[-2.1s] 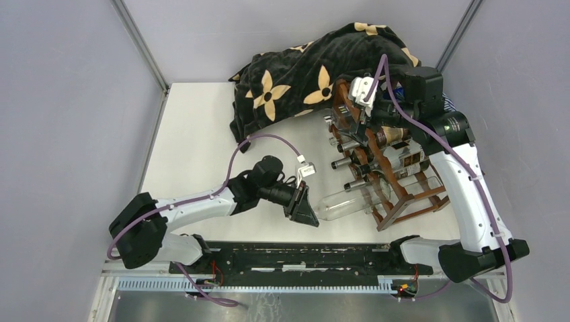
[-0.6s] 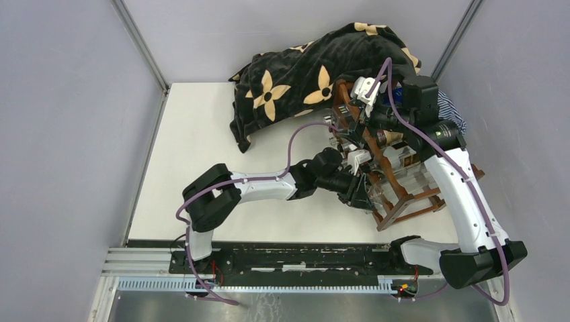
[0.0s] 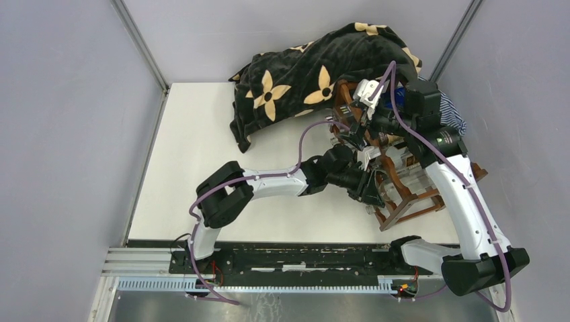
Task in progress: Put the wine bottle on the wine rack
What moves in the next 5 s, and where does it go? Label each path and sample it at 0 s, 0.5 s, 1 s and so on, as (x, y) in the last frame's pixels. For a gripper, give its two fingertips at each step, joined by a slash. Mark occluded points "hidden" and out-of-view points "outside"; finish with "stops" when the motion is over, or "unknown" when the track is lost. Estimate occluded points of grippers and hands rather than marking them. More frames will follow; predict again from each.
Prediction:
robot's left gripper: (380, 203)/(384, 206) (384, 202)/(388, 204) (382, 198)/(387, 200) (383, 201)/(388, 203) (382, 200)/(388, 204) (384, 198)/(390, 202) (386, 195)/(392, 201) (390, 200)/(395, 206) (391, 201)/(397, 206) (387, 200)/(393, 205) (374, 203)/(379, 210)
robot's right gripper: (338, 133)/(351, 104) (343, 132)/(358, 105) (379, 128)/(402, 107) (394, 143)/(410, 130) (390, 155)/(405, 141) (387, 167)/(399, 156) (387, 167)/(392, 162) (389, 166)/(395, 161) (392, 164)/(397, 160) (385, 166)/(391, 161) (373, 167)/(384, 153)

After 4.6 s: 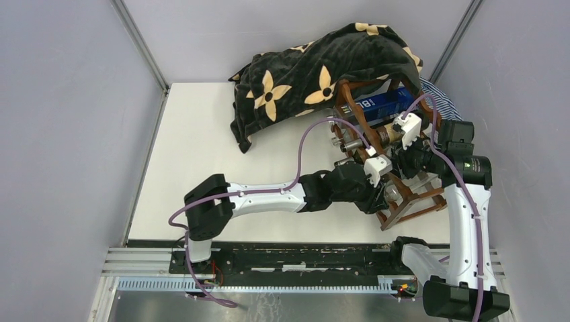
robot's left gripper: (383, 201)/(388, 206) (373, 204)/(378, 210) (370, 195)/(375, 201) (375, 197)/(379, 203) (378, 197)/(382, 203) (379, 198)/(383, 204) (378, 198)/(384, 207) (379, 199)/(384, 204) (382, 198)/(387, 204) (382, 194)/(391, 204) (375, 185)/(386, 196)
robot's right gripper: (382, 166)/(387, 161) (374, 162)/(387, 143) (390, 151)/(408, 126) (394, 147)/(412, 123) (388, 149)/(405, 128) (386, 149)/(403, 127) stops

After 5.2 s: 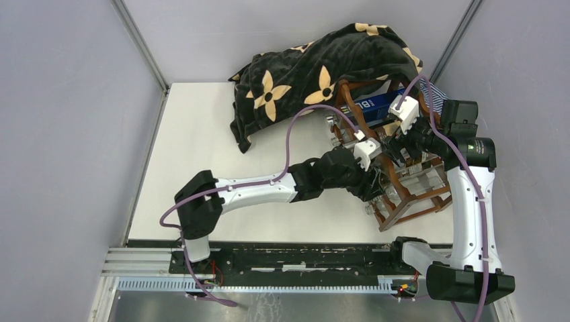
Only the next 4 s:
robot's left gripper: (372, 180)/(384, 191) (363, 202)/(363, 203) (368, 206)/(369, 206) (374, 202)/(375, 203) (329, 175)/(345, 191) (253, 97)/(279, 106) (212, 90)/(239, 100) (207, 100)/(234, 108) (210, 104)/(238, 112)
robot's right gripper: (383, 152)/(399, 130) (382, 152)/(399, 131) (382, 152)/(399, 131) (382, 152)/(399, 130) (380, 140)/(399, 114) (380, 94)/(406, 69) (401, 62)/(438, 45) (408, 59)/(448, 44) (408, 60)/(447, 47)

